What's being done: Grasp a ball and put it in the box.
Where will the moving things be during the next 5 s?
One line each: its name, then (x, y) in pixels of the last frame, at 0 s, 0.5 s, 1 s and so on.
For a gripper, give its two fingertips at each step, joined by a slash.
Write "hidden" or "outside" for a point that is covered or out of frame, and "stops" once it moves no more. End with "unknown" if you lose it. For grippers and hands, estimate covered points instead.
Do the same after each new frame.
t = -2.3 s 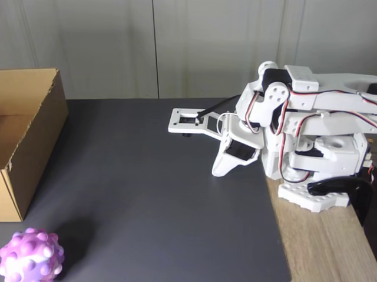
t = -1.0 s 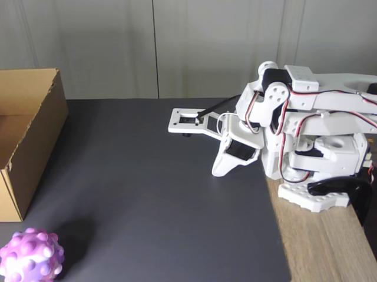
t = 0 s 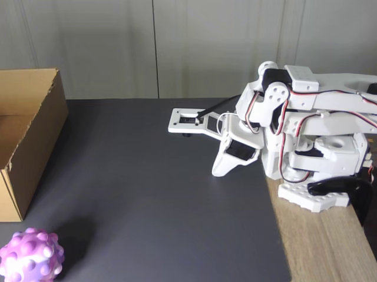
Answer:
gripper: (136, 106)/(136, 106) (136, 106)/(136, 106) (136, 105)/(136, 106) (137, 102)/(137, 102) (130, 71)/(130, 75) (93, 19)/(93, 20) outside outside outside outside outside

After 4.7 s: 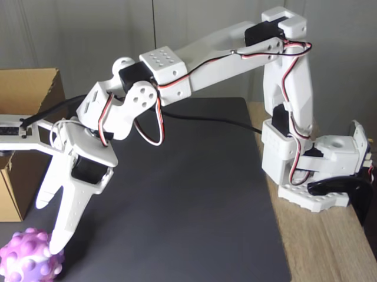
pink and purple bumpy ball: (32, 257) (32, 257) (32, 257) (27, 256) (23, 254) (18, 246) (8, 203) (2, 142) hidden hidden hidden

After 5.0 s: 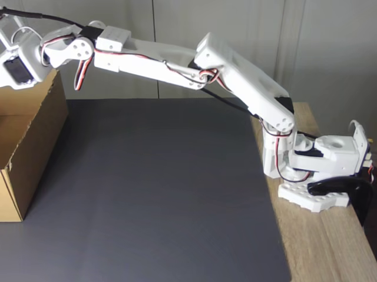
gripper: outside outside outside outside outside outside outside outside outside/(113, 6) (134, 15)/(134, 15) (133, 41)/(133, 41)

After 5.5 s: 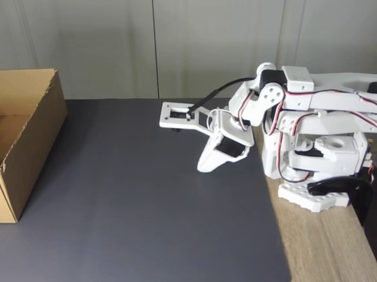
gripper: (132, 79)/(132, 79) (136, 101)/(136, 101) (136, 105)/(136, 105) stops

